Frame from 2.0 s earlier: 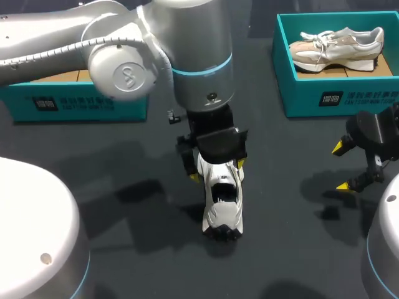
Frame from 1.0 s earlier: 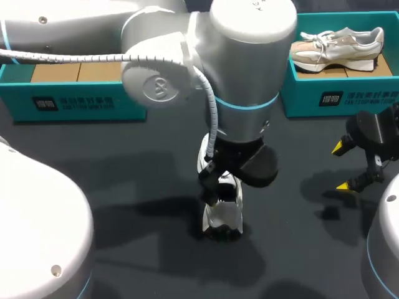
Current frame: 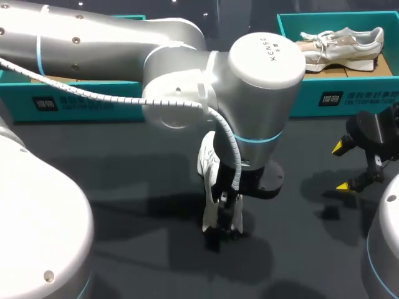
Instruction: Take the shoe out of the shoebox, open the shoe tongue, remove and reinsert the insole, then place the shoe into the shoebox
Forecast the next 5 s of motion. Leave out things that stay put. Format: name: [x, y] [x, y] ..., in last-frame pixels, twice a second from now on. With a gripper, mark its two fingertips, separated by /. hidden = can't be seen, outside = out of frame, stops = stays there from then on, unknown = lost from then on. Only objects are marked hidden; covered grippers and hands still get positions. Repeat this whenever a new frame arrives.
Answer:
white and black sneaker: [221, 186] [221, 186] [221, 186] [221, 186] [222, 185] [224, 178] [214, 153] [199, 128] [183, 103] [119, 67] [65, 35]
robot's left gripper: [228, 193]/[223, 227] [229, 203]/[225, 236] [229, 210]/[227, 242] [225, 216]/[224, 242] [224, 224]/[223, 236] [227, 228]/[227, 232] [210, 198]/[209, 203] [188, 166]/[187, 170] [178, 151]/[177, 155] [110, 97]/[108, 101] [35, 67]/[32, 70]

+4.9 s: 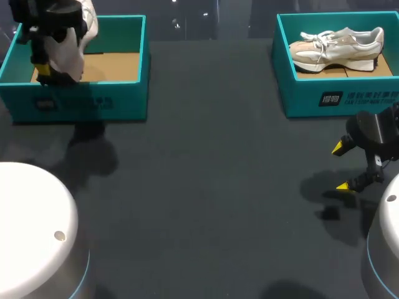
white and black sneaker: [67, 37] [54, 26] [41, 16] [40, 14] [45, 17] [51, 23] [57, 38] [64, 53] [70, 64] [78, 73] [81, 77]
robot's left gripper: [51, 73]/[48, 76] outside outside outside outside outside outside [5, 51]/[1, 50] [17, 63]/[12, 61] [25, 75]/[21, 73] [31, 83]/[26, 81]

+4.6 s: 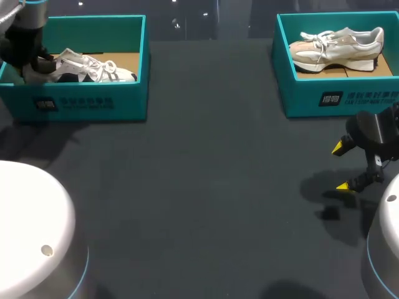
white and black sneaker: [79, 74] [82, 78] [85, 82] stops
robot's left gripper: [27, 77]/[22, 75] [32, 84]/[28, 82] [34, 89]/[28, 87] [40, 84]/[23, 80] [45, 65]/[13, 62] [23, 47]/outside [19, 44]/outside stops
robot's right gripper: [339, 191]/[335, 159] [339, 191]/[335, 159] [339, 191]/[335, 159] [339, 191]/[335, 159] [339, 191]/[335, 159] [339, 191]/[335, 159] [339, 189]/[336, 157] [328, 122]/[340, 101] [324, 100]/[338, 82] [332, 53]/[357, 45] [331, 41]/[356, 36]

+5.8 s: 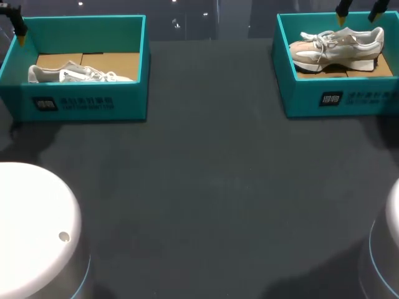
white and beige sneaker: [337, 50] [337, 50] [337, 50] [337, 50] [337, 50] [337, 50] [336, 50] [335, 49] [334, 49] [335, 39] [337, 31]
robot's right gripper: [339, 26]/[367, 22] [348, 30]/[377, 28] [356, 27]/[385, 24] [363, 33]/[392, 29] [369, 39]/[391, 36] [368, 47]/[388, 45] [369, 52]/[387, 51] [370, 56]/[380, 56] [372, 54]/[378, 54] [375, 41]/[380, 40] [379, 28]/[386, 27]

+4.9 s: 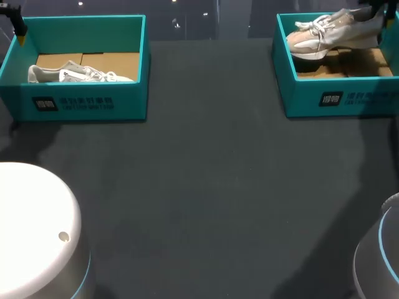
white and beige sneaker: [336, 32] [343, 28] [349, 23] [351, 13] [346, 8] [333, 16] [322, 39] [305, 75] [284, 100] [280, 106] [264, 136]
robot's right gripper: [378, 30]/[384, 29] [382, 28]/[388, 27] [396, 21]/outside outside outside outside [383, 28]/[391, 26] [366, 64]/[374, 62] [344, 88]/[352, 87] [342, 96]/[351, 94] [317, 143]/[325, 142]

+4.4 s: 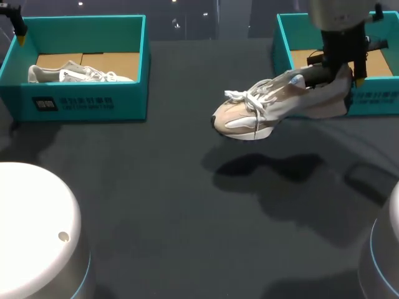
white and beige sneaker: [284, 100] [267, 130] [251, 159] [236, 184] [235, 191] stops
robot's right gripper: [344, 89]/[353, 88] [322, 138]/[330, 137] [307, 161]/[314, 160] [293, 175]/[301, 174] [292, 185]/[299, 185] [291, 190]/[298, 190] [286, 194]/[298, 193] [275, 184]/[310, 182] [288, 169]/[318, 160] [315, 173]/[331, 159] [332, 180]/[330, 161]

